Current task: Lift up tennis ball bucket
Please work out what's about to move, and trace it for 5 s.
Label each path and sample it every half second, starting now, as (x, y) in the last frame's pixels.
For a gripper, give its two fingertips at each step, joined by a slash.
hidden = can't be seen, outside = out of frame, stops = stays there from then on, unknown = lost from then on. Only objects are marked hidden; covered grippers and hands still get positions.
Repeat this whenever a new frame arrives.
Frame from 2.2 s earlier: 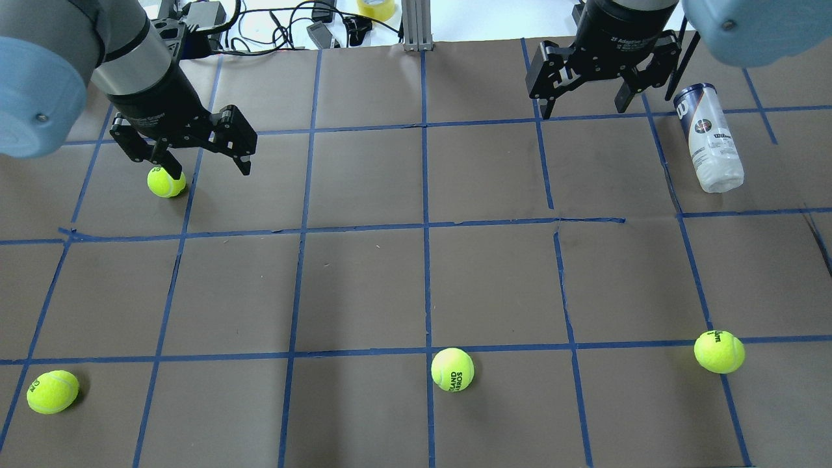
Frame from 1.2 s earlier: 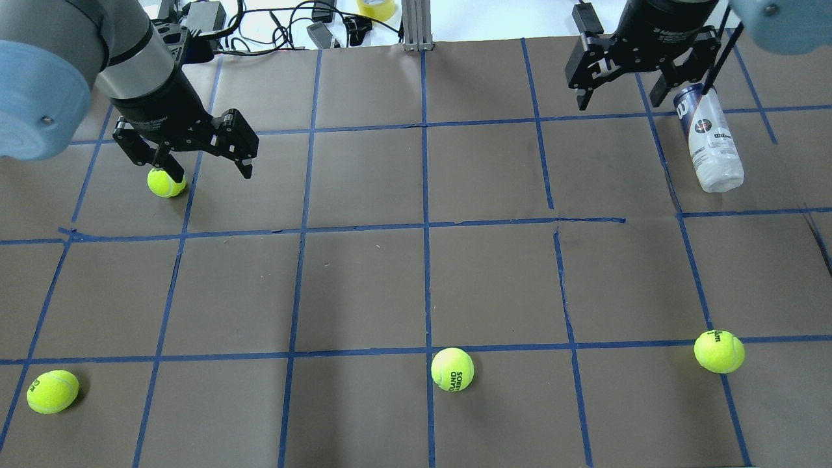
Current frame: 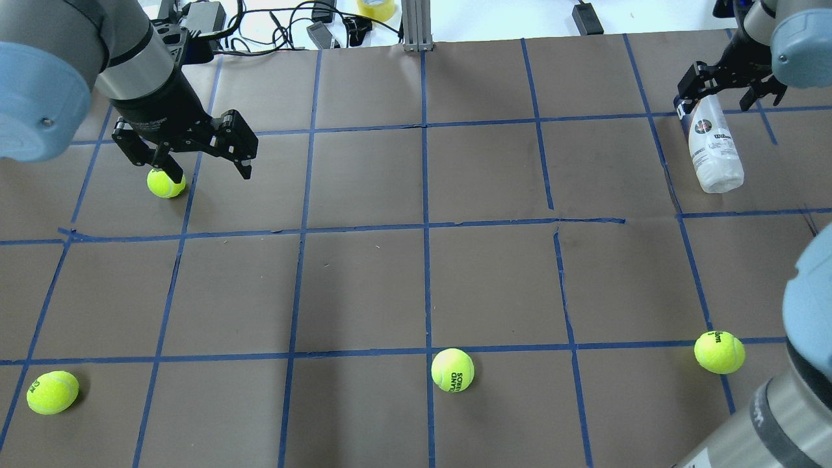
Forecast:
white and navy tennis ball can: (710, 137) (710, 137) (710, 137) (711, 136) (690, 120) (616, 118) (514, 127) (425, 140) (392, 171) (376, 208) (375, 216)
robot's left gripper: (184, 178)/(247, 174) (183, 177)/(246, 173) (184, 177)/(247, 173) (183, 177)/(246, 173) (179, 175)/(242, 170) (140, 168)/(204, 159) (97, 165)/(162, 152) (86, 168)/(150, 158) (77, 170)/(141, 160) stops
robot's right gripper: (693, 112)/(742, 109) (686, 128)/(730, 124) (681, 140)/(724, 136) (685, 141)/(721, 136) (685, 128)/(716, 123) (576, 116)/(603, 103) (471, 130)/(489, 107) (411, 161)/(418, 131) (378, 208)/(376, 176) (377, 230)/(373, 198) (377, 239)/(373, 198)

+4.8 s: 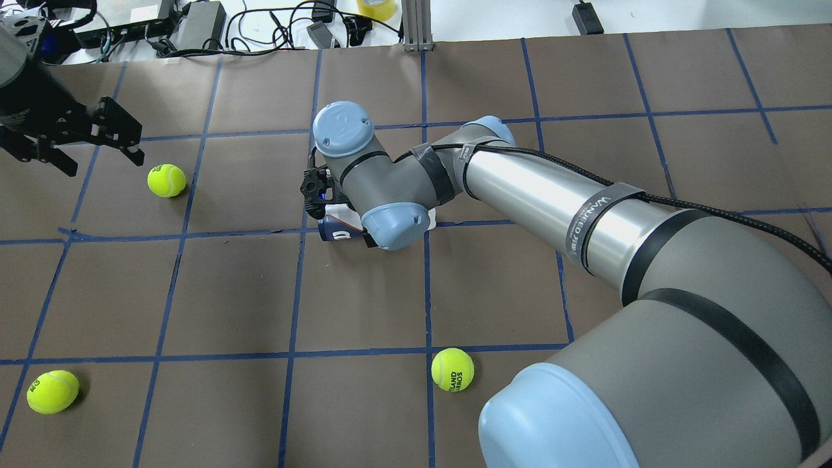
white and navy tennis ball can: (376, 216) (374, 216) (374, 216) (374, 216) (374, 216) (374, 216) (374, 216) (374, 216) (378, 214) (374, 200) (350, 168)
robot's left gripper: (77, 171)/(139, 161) (80, 171)/(142, 161) (106, 173)/(163, 160) (182, 180)/(226, 160) (242, 191)/(275, 169) (283, 203)/(312, 183) (311, 217)/(340, 198) (319, 222)/(347, 204) (333, 222)/(353, 210) (334, 193)/(342, 188) (322, 128)/(325, 127)
robot's right gripper: (377, 237)/(374, 202) (377, 232)/(374, 191) (403, 184)/(408, 140) (480, 145)/(496, 101) (552, 116)/(590, 78) (578, 123)/(637, 98) (578, 116)/(649, 110) (578, 122)/(649, 116) stops

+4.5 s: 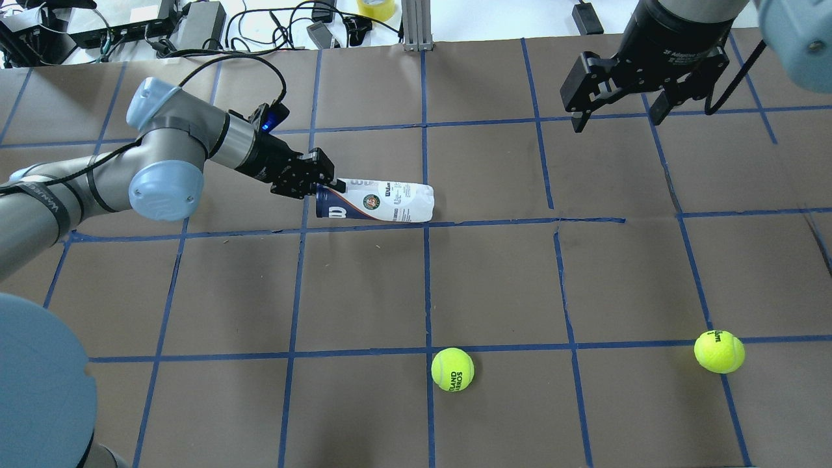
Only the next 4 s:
white and navy tennis ball can: (374, 200) (350, 168) (326, 136) (322, 125) (333, 129) stops
robot's left gripper: (334, 193)/(342, 188) (322, 128)/(325, 127) (314, 98)/(314, 98) (332, 102)/(332, 102) (349, 112)/(349, 112) (337, 113)/(373, 113) (317, 91)/(372, 90) (245, 77)/(305, 77) (185, 112)/(247, 113)

